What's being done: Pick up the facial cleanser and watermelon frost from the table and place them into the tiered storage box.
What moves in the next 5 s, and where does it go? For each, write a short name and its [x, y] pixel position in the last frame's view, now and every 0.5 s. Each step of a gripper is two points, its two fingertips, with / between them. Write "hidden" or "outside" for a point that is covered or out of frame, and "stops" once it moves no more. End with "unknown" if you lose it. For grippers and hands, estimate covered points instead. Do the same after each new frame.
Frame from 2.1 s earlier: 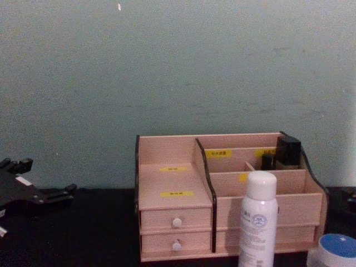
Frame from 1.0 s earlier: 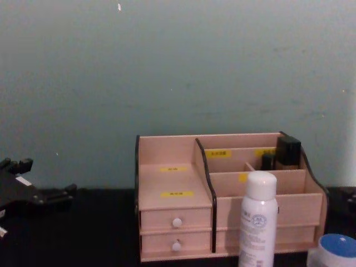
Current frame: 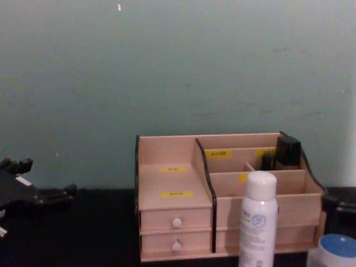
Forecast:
white spray bottle: [259, 227] [259, 227] [259, 227] [259, 227] [259, 227] [259, 227] [259, 227] [259, 227] [259, 226] [259, 217] [255, 174]
robot's right gripper: [325, 201]/outside [283, 227]/[312, 196] [264, 234]/[293, 206] [260, 238]/[288, 213] [251, 237]/[279, 213] [241, 234]/[270, 210] [241, 230]/[269, 208] [243, 227]/[266, 209] [246, 225]/[263, 211] [247, 221]/[264, 207] [244, 170]/[261, 161]

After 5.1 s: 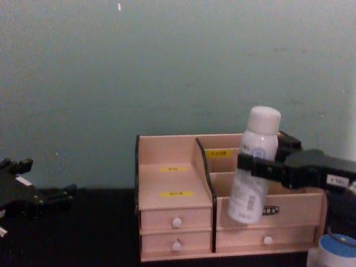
white spray bottle: [254, 165] [252, 132] [249, 118] [243, 121] [238, 130] [235, 144] [234, 152] [235, 155] stops
robot's right gripper: [243, 159]/[260, 151] [242, 123]/[260, 118] [239, 112]/[257, 107] [232, 116]/[250, 111] [227, 126]/[245, 122] [223, 140]/[241, 135] [222, 149]/[240, 144] [222, 149]/[240, 145] [218, 151]/[245, 144] [217, 152]/[247, 143] [230, 133]/[261, 125]

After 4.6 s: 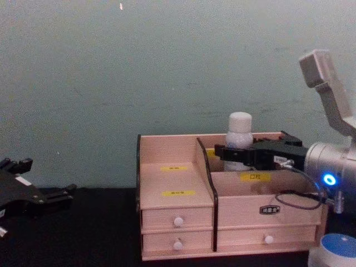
robot's right gripper: [219, 150]/[249, 141] [235, 131]/[266, 123] [274, 129]/[305, 120] [316, 163]/[346, 150] [339, 210]/outside [337, 237]/outside [333, 249]/outside [331, 257]/outside [331, 261]/outside [331, 264]/outside [331, 265]/outside

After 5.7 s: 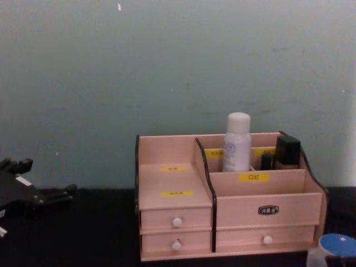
cream jar with blue lid: [336, 261] [335, 260] [335, 260] [327, 257] [305, 244] [270, 222] [239, 199] [212, 178] [195, 168] [187, 169] [178, 170]
robot's right gripper: [331, 264]/outside [333, 261]/[353, 245] [333, 261]/[353, 246] [328, 259]/[345, 242] [307, 243]/[322, 225] [270, 222]/[285, 205] [237, 196]/[251, 180] [210, 172]/[225, 157] [186, 162]/[203, 149] [175, 160]/[192, 148] [169, 166]/[186, 153]

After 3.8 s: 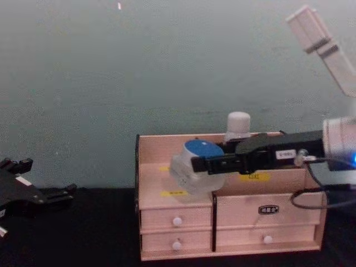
cream jar with blue lid: [198, 168] [190, 169] [182, 170] [175, 170] [176, 171] [176, 172] [173, 172] [170, 171] stops
robot's right gripper: [195, 164]/[211, 150] [179, 161]/[196, 148] [170, 163]/[188, 151] [169, 168]/[186, 155] [169, 169]/[187, 157] [169, 170]/[187, 157] [167, 173]/[191, 156] [167, 173]/[191, 156] [170, 153]/[196, 139] [182, 142]/[207, 127] [253, 170]/[275, 150]

